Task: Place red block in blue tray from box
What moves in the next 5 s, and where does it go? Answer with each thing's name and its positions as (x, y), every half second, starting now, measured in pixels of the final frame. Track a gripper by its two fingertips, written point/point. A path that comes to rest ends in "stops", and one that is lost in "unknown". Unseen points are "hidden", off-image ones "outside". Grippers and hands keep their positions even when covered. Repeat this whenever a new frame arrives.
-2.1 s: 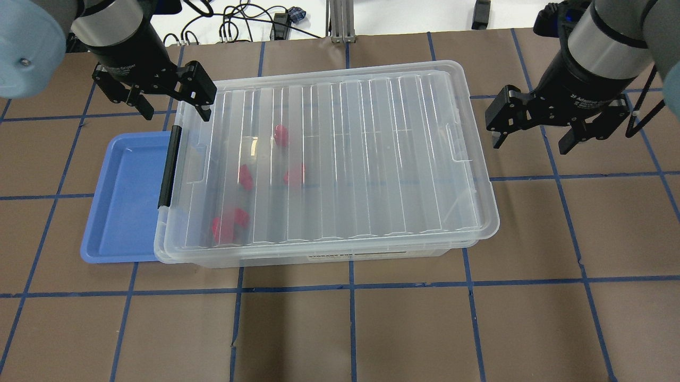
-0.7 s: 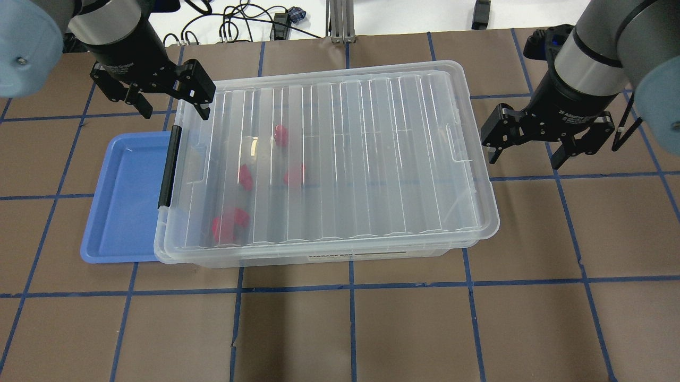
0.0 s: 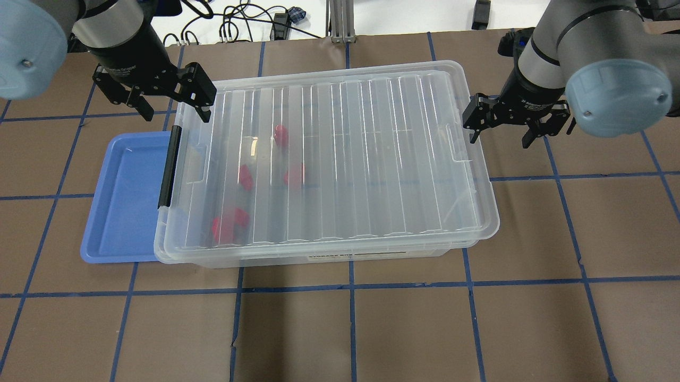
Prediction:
clear plastic lid: (325, 157) (325, 157) (336, 156) (347, 155) (362, 154) (391, 152) (416, 151) (430, 150) (435, 149) stops
robot's left gripper: (154, 117)/(206, 118) (156, 118)/(207, 119) (157, 119)/(209, 120) (156, 118)/(208, 118) (157, 118)/(209, 118) (162, 122)/(212, 122) (183, 128)/(231, 126) (203, 137)/(246, 133) (215, 160)/(255, 152) (224, 179)/(262, 171) (228, 178)/(265, 170)
robot's right gripper: (474, 138)/(522, 143) (469, 136)/(515, 140) (468, 137)/(512, 141) (475, 135)/(520, 136) (500, 131)/(546, 131) (529, 128)/(576, 126) (560, 128)/(607, 123) (571, 126)/(618, 120) (578, 126)/(625, 120) (580, 125)/(628, 120) (593, 112)/(645, 106)

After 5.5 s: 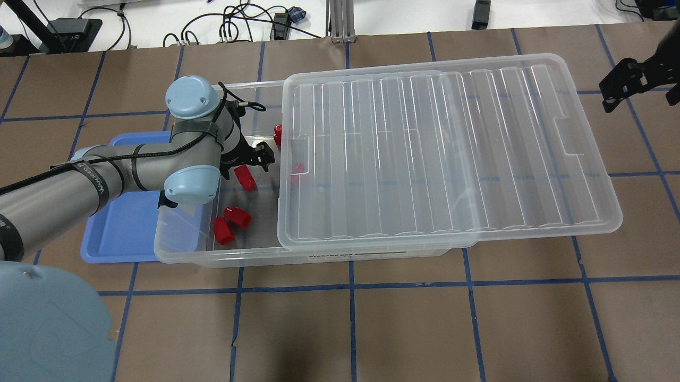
red block: (245, 177) (244, 177) (239, 167) (202, 147) (157, 126) (129, 138) (129, 164) (144, 181) (150, 189) stops
robot's left gripper: (230, 176)/(265, 168) (237, 177)/(256, 173) (236, 167)/(250, 165) (221, 150)/(237, 148) (167, 118)/(184, 118) (115, 133)/(130, 135) (134, 168)/(147, 170) (141, 182)/(155, 184) (117, 167)/(151, 170) (106, 143)/(148, 143) (129, 128)/(178, 126)
robot's right gripper: (607, 107)/(665, 100) (603, 116)/(660, 110) (601, 122)/(656, 117) (601, 124)/(656, 118) (600, 124)/(656, 118) (601, 126)/(657, 120) (601, 127)/(655, 121) (603, 129)/(657, 124) (613, 131)/(666, 128) (617, 132)/(669, 127) (608, 139)/(658, 135)

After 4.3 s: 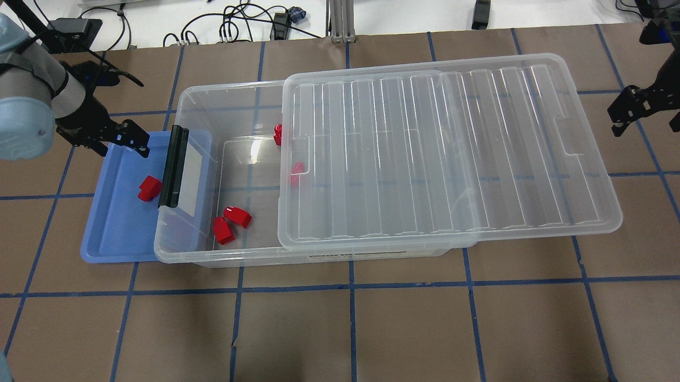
clear plastic lid: (437, 149) (437, 149) (433, 149) (428, 150) (407, 151) (386, 152) (359, 154) (330, 156) stops
robot's left gripper: (108, 155)/(147, 155) (118, 133)/(163, 131) (138, 125)/(190, 123) (133, 122)/(188, 120) (143, 120)/(197, 116) (142, 116)/(196, 113) (141, 115)/(195, 113) (142, 119)/(196, 116) stops
robot's right gripper: (617, 132)/(670, 128) (614, 135)/(664, 131) (603, 143)/(651, 139) (589, 146)/(636, 143) (570, 147)/(617, 146) (547, 144)/(595, 145) (515, 143)/(563, 145) (487, 145)/(534, 148) (486, 141)/(534, 144) (507, 114)/(563, 118) (500, 130)/(559, 132)

